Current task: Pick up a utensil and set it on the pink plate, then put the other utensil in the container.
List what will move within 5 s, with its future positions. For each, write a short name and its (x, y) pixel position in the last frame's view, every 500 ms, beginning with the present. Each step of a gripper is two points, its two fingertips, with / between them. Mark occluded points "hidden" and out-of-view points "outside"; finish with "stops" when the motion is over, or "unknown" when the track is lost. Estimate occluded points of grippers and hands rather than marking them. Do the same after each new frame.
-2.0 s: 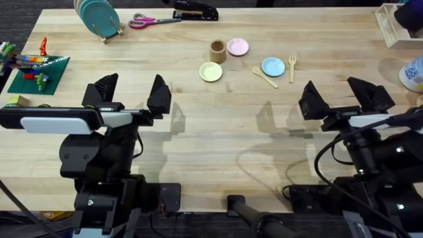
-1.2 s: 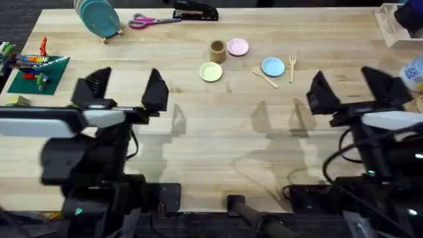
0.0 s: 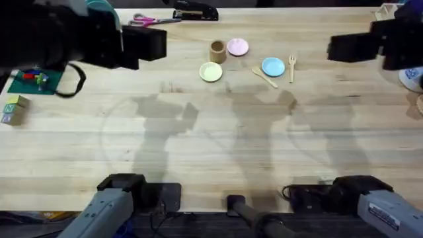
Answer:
wooden spoon: (264, 77) (264, 77) (264, 77) (264, 77) (264, 77) (264, 77) (264, 77) (264, 77) (263, 79) (261, 81) (252, 45)
left gripper: (126, 28)/(166, 36) (139, 30)/(176, 49) (139, 29)/(176, 48) (139, 27)/(176, 45) (139, 24)/(176, 42) (139, 21)/(176, 38) stops
right gripper: (329, 45)/(372, 34) (293, 65)/(329, 53) (287, 66)/(322, 54) (276, 72)/(309, 59) (260, 80)/(292, 65) (247, 87)/(276, 70) (246, 86)/(274, 69) (246, 87)/(271, 69) (252, 83)/(267, 73) (258, 80)/(263, 77) (249, 41)/(254, 39)

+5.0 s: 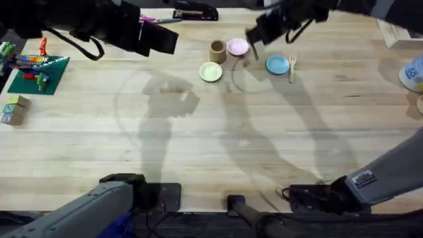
wooden spoon: (252, 45) (247, 16) (238, 26) (234, 40) (235, 44) stops
wooden cup: (218, 52) (218, 52) (218, 52) (218, 52) (217, 52) (213, 52) (208, 53) stops
left gripper: (140, 21)/(178, 38) (140, 21)/(178, 38) (140, 21)/(178, 38) (140, 21)/(178, 38) (140, 21)/(178, 38) (140, 21)/(178, 38) (140, 22)/(178, 39) (140, 34)/(178, 52) (139, 72)/(177, 93) (138, 76)/(175, 99) (135, 56)/(167, 84)
right gripper: (249, 41)/(254, 39) (244, 11)/(249, 9) (235, 21)/(240, 20) (229, 36)/(234, 35) (229, 42)/(236, 40) (223, 46)/(243, 37) (228, 41)/(253, 27) (243, 8)/(268, 0) outside outside (314, 37)/(363, 23)

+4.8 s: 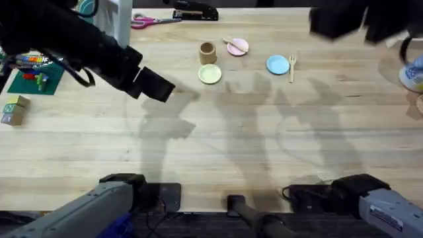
left gripper: (139, 63)/(174, 87) (128, 46)/(156, 80) (116, 32)/(140, 66) (123, 34)/(143, 65) stops
right gripper: (312, 23)/(360, 10) (317, 58)/(367, 43) (323, 58)/(365, 48) (314, 61)/(353, 56) (301, 58)/(338, 60) (294, 61)/(329, 64) (288, 64)/(320, 68) (285, 65)/(313, 70) (285, 65)/(303, 69) (288, 66)/(296, 68) (292, 68)/(296, 70)

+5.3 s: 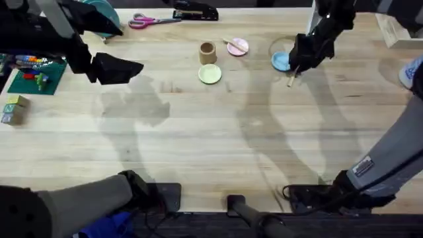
wooden fork: (295, 73) (299, 72) (304, 82) (307, 84) (307, 84) (307, 84) (307, 84) (307, 84) (307, 84) (307, 85) (305, 88)
right gripper: (293, 71)/(297, 72) (295, 66)/(304, 67) (291, 69)/(313, 71) (293, 62)/(327, 62) (310, 44)/(349, 39) (317, 60)/(351, 48) (308, 86)/(333, 69) (304, 94)/(323, 76) (299, 97)/(316, 79) (301, 91)/(311, 81) (303, 89)/(307, 85)

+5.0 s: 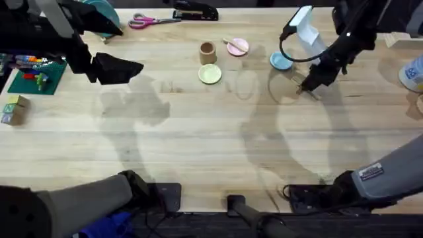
wooden fork: (305, 88) (299, 84) (292, 69) (285, 55) (281, 46) hidden hidden (210, 4) (211, 14) (207, 23) (204, 32)
right gripper: (303, 89)/(307, 85) (303, 83)/(306, 80) (294, 71)/(298, 67) (286, 58)/(290, 55) (281, 50)/(285, 47) outside outside (211, 2)/(213, 2) (210, 13)/(211, 10) (206, 24)/(207, 21) (203, 35)/(204, 32)

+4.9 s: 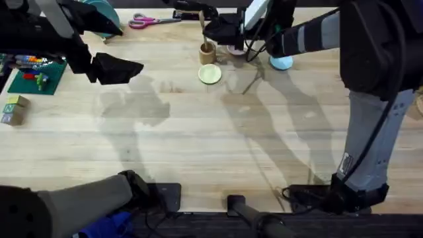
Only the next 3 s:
wooden fork: (204, 30) (205, 40) (202, 50) stops
right gripper: (203, 33)/(204, 30) (204, 43)/(205, 39) (204, 56)/(206, 29) (217, 42)/(217, 16) (223, 34)/(226, 28) (223, 34)/(236, 14) (260, 46)/(283, 16)

